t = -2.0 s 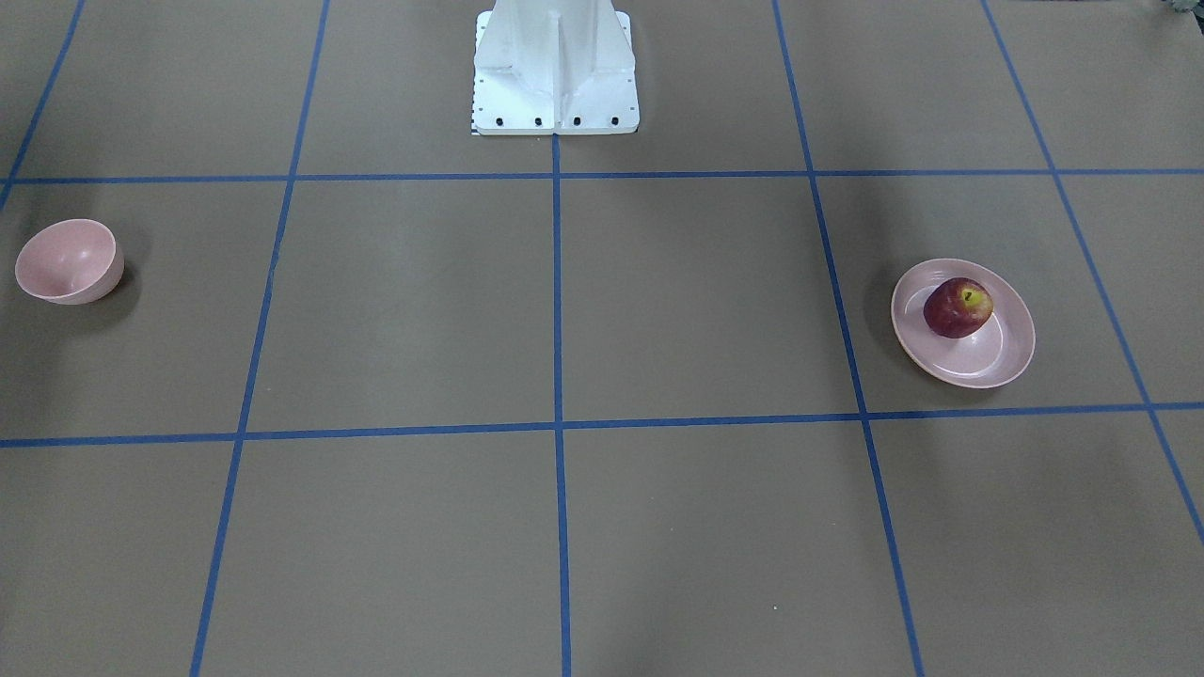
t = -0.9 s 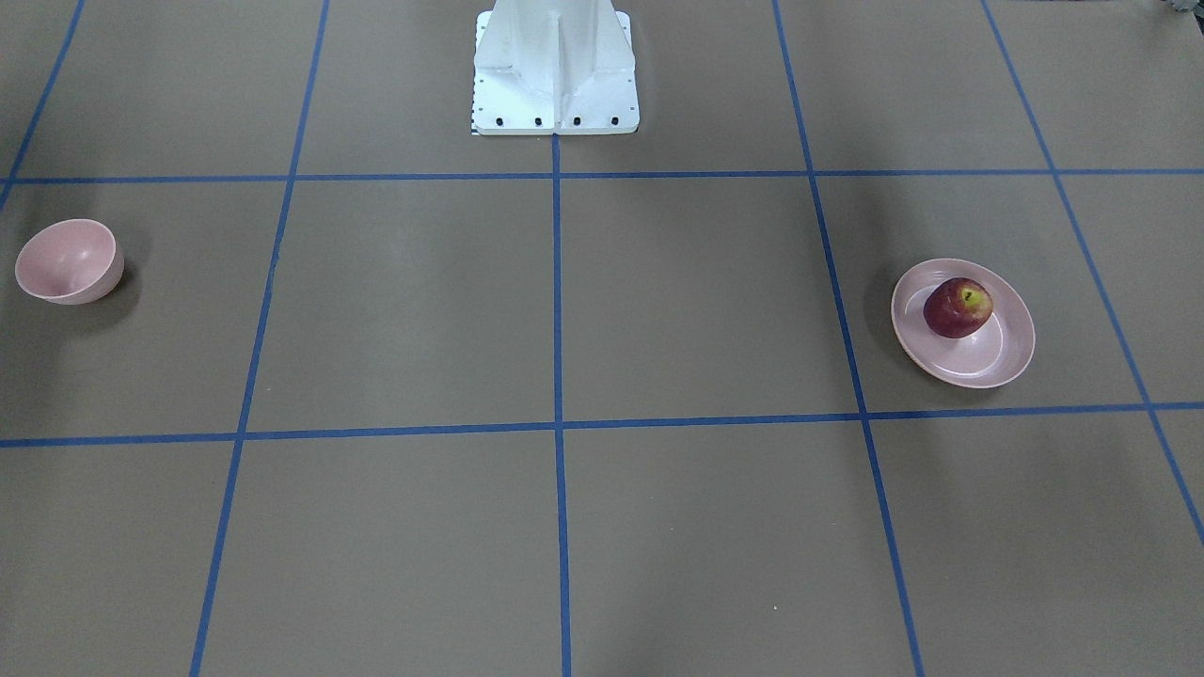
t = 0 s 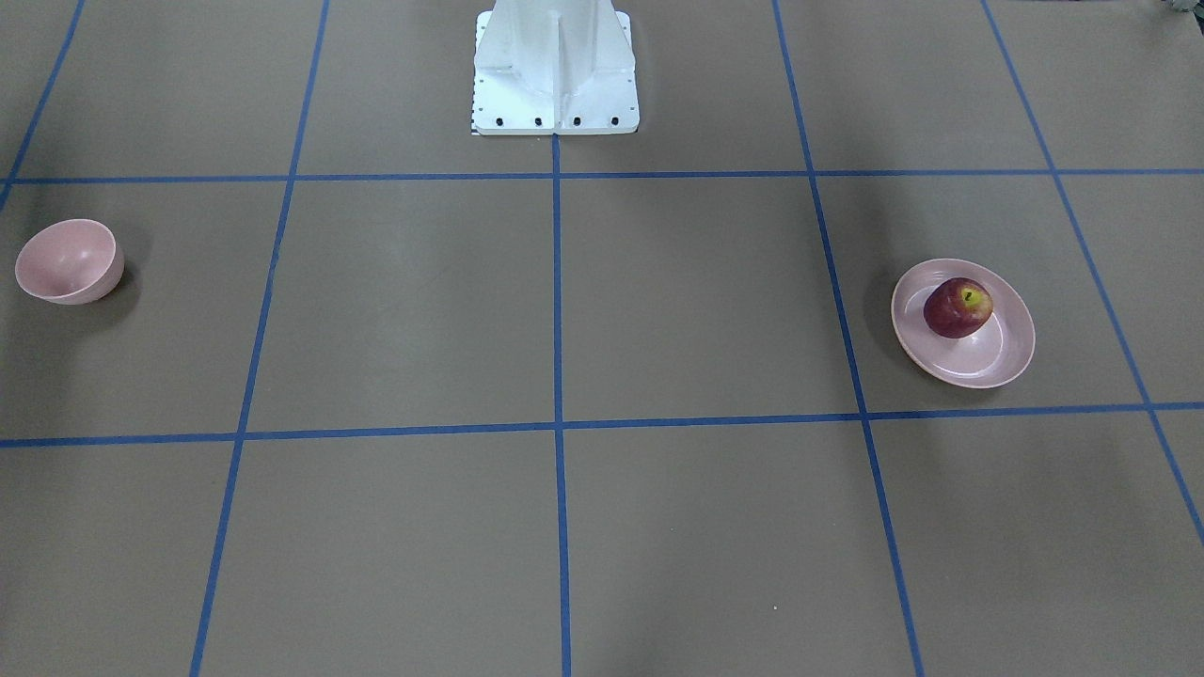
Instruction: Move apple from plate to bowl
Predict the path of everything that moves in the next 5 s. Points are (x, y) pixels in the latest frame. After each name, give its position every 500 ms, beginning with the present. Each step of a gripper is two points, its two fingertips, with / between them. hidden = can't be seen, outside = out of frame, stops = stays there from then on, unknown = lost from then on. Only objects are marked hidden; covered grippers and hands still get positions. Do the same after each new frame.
small pink bowl: (70, 261) (70, 261) (70, 261) (70, 261) (70, 261) (70, 261) (70, 261) (83, 261) (95, 261) (147, 277) (211, 283)
robot's left gripper: outside outside outside outside outside outside outside outside outside outside/(1144, 283) (1103, 295)/(1039, 303)
robot's right gripper: outside outside outside (16, 235)/outside (49, 250)/outside (73, 255)/(13, 274) (64, 266)/(42, 273) (60, 271)/(58, 271) (69, 271)/(66, 272) (114, 289)/(111, 289) (182, 294)/(179, 295)

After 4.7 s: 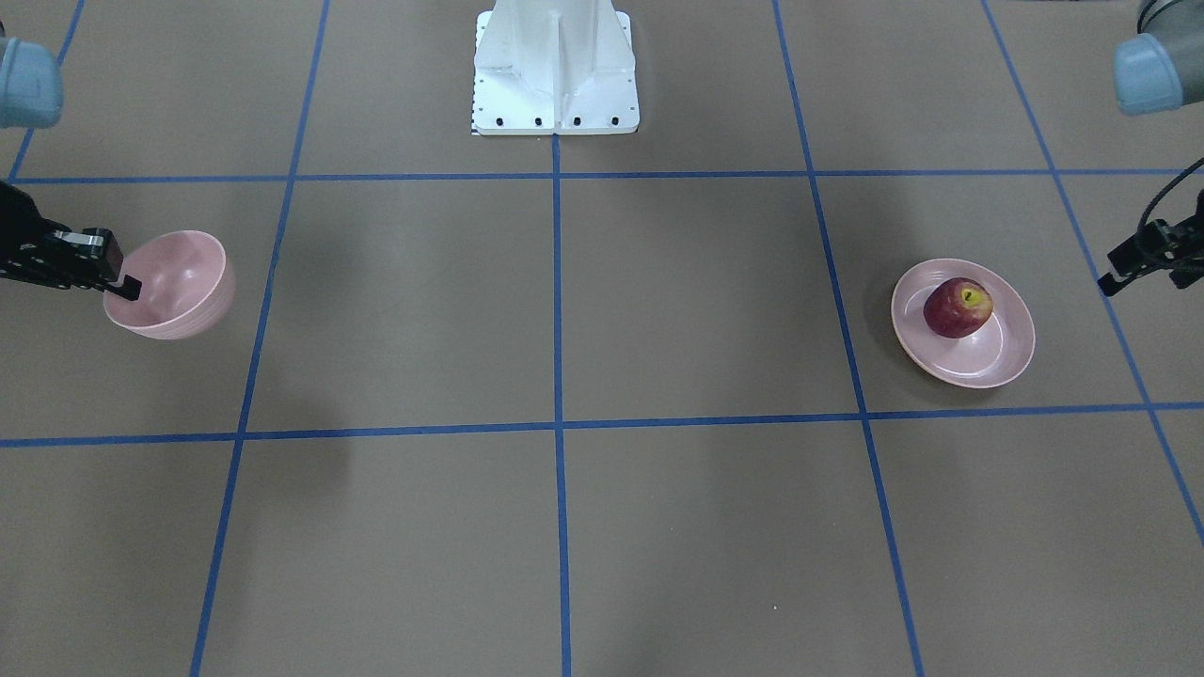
small pink bowl: (169, 284) (233, 282) (297, 281) (326, 280) (342, 279) (361, 279) (388, 282) (412, 288) (449, 304) (519, 335) (550, 349)
red apple: (958, 308) (958, 308) (958, 308) (958, 308) (958, 308) (958, 308) (958, 308) (961, 296) (954, 277) (920, 274) (904, 275)
robot's left gripper: (1171, 285)/(1103, 291) (1074, 298)/(1011, 307) (1030, 310)/(969, 318) (1003, 330)/(946, 338) (992, 328)/(935, 336) (986, 322)/(929, 328) (980, 311)/(924, 317) (969, 299)/(921, 304) (975, 266)/(923, 272) (939, 264)/(882, 271) (914, 275)/(855, 280)
robot's right gripper: (140, 293)/(137, 293) (204, 292)/(200, 293) (262, 286)/(258, 286) (286, 283)/(282, 283) (298, 281)/(295, 281) (324, 281)/(321, 281) (357, 284)/(354, 284) (368, 290)/(364, 290) (406, 309)/(403, 309) (482, 350)/(479, 350) (521, 351)/(518, 351)

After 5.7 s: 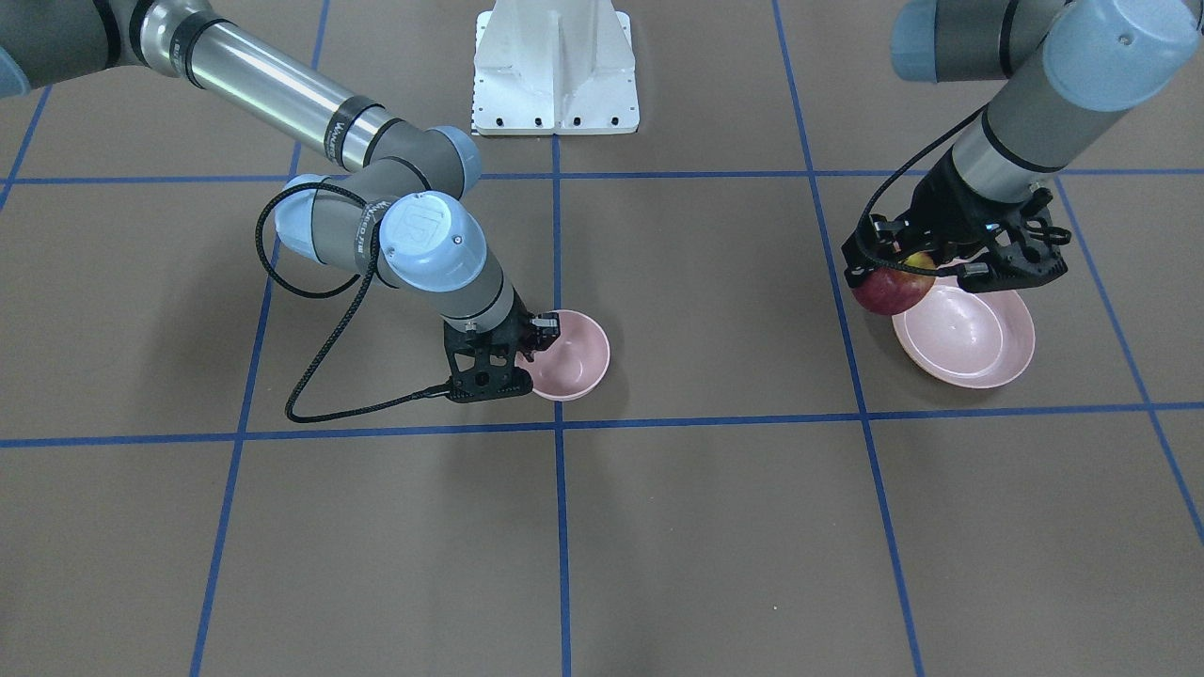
red apple: (894, 280) (827, 290) (710, 301) (600, 326) (568, 341) (561, 347) stops
robot's left gripper: (909, 275)/(850, 281) (856, 283)/(797, 292) (724, 288)/(665, 300) (625, 315)/(567, 328) (590, 328)/(534, 341) (586, 338)/(531, 350) (591, 331)/(525, 346) (684, 315)/(608, 325) (932, 296)/(851, 292) (1201, 272)/(1116, 262) outside
robot's right gripper: (529, 360)/(520, 361) (532, 371)/(464, 377) (418, 398)/(341, 393) (221, 418)/(138, 423) (135, 423)/(48, 427) (121, 423)/(34, 427) (111, 425)/(24, 427) (49, 419)/outside outside outside outside

